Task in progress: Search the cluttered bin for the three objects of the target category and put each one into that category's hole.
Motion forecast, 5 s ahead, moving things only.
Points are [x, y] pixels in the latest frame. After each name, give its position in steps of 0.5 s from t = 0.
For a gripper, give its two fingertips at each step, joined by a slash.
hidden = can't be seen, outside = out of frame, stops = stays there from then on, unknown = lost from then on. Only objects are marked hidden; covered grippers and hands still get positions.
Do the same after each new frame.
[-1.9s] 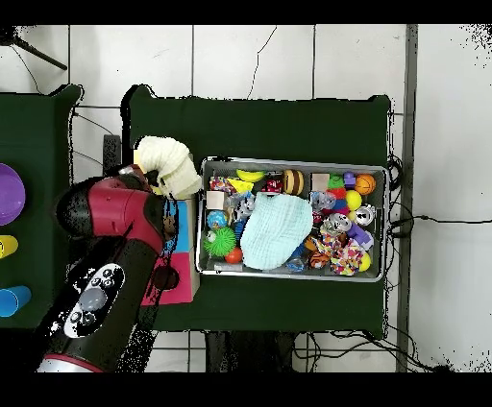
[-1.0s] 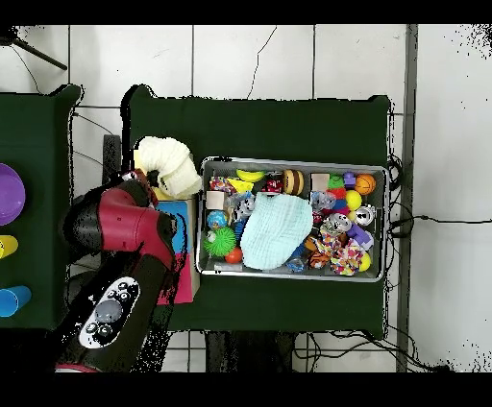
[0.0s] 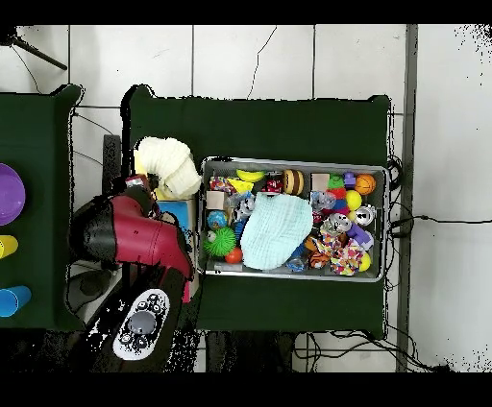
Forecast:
gripper: [157, 180]/[157, 180] [158, 179]/[158, 179] [161, 175]/[161, 175] [162, 171]/[162, 171] [157, 170]/[157, 170] [156, 171]/[156, 171] [155, 177]/[155, 177] [149, 188]/[149, 188] [147, 191]/[147, 191] [148, 193]/[148, 193] [149, 194]/[149, 194]

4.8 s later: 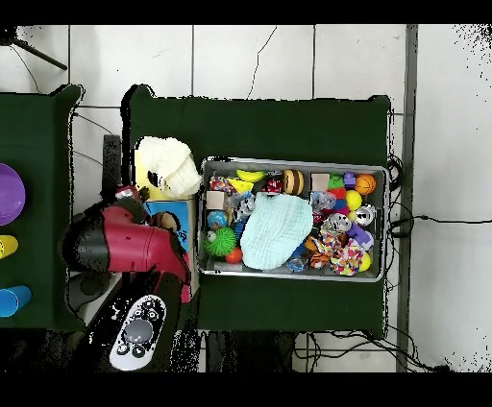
gripper: [148, 193]/[148, 193] [154, 204]/[154, 204] [160, 212]/[160, 212] [152, 191]/[152, 191] [166, 163]/[166, 163] [194, 147]/[194, 147] [190, 138]/[190, 138] [183, 138]/[183, 138] [184, 143]/[184, 143] [178, 141]/[178, 141] [166, 154]/[166, 154]

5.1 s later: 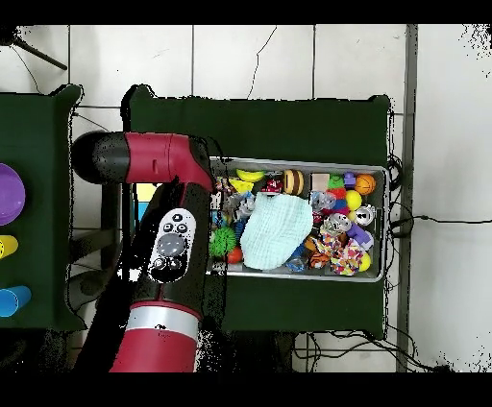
gripper: [166, 153]/[166, 153] [168, 157]/[168, 157] [171, 162]/[171, 162] [168, 165]/[168, 165] [161, 174]/[161, 174] [160, 175]/[160, 175] [165, 174]/[165, 174] [162, 167]/[162, 167] [159, 172]/[159, 172] [159, 176]/[159, 176] [160, 179]/[160, 179]

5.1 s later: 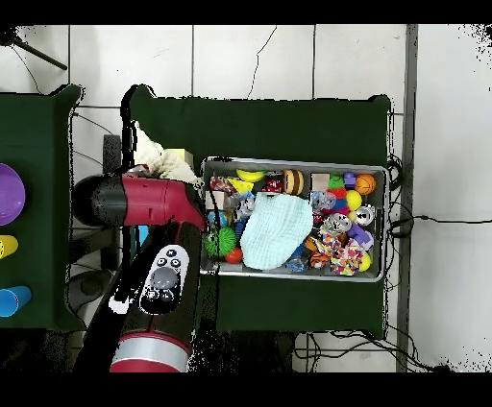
gripper: [159, 180]/[159, 180] [149, 192]/[149, 192] [147, 185]/[147, 185] [161, 158]/[161, 158] [185, 139]/[185, 139] [194, 137]/[194, 137] [183, 139]/[183, 139] [180, 140]/[180, 140] [193, 146]/[193, 146] [194, 166]/[194, 166] [187, 173]/[187, 173]

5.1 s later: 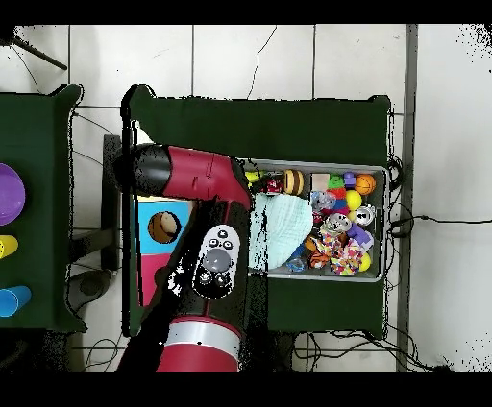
pale yellow cloth: [165, 165] [165, 165] [165, 165] [163, 165] [160, 164] [158, 163] [156, 163] [154, 162] [151, 162] [150, 163] [155, 165]
gripper: [186, 171]/[186, 171] [184, 170]/[184, 170] [181, 170]/[181, 170] [176, 168]/[176, 168] [171, 166]/[171, 166] [168, 165]/[168, 165] [167, 165]/[167, 165] [164, 166]/[164, 166] [154, 175]/[154, 175] [158, 175]/[158, 175] [161, 173]/[161, 173]

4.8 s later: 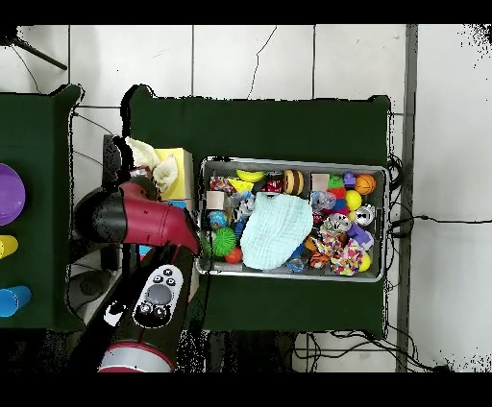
gripper: [158, 175]/[158, 175] [162, 172]/[162, 172] [161, 172]/[161, 172] [160, 175]/[160, 175] [159, 177]/[159, 177] [159, 176]/[159, 176] [162, 173]/[162, 173] [165, 165]/[165, 165] [172, 130]/[172, 130] [166, 113]/[166, 113] [153, 115]/[153, 115]

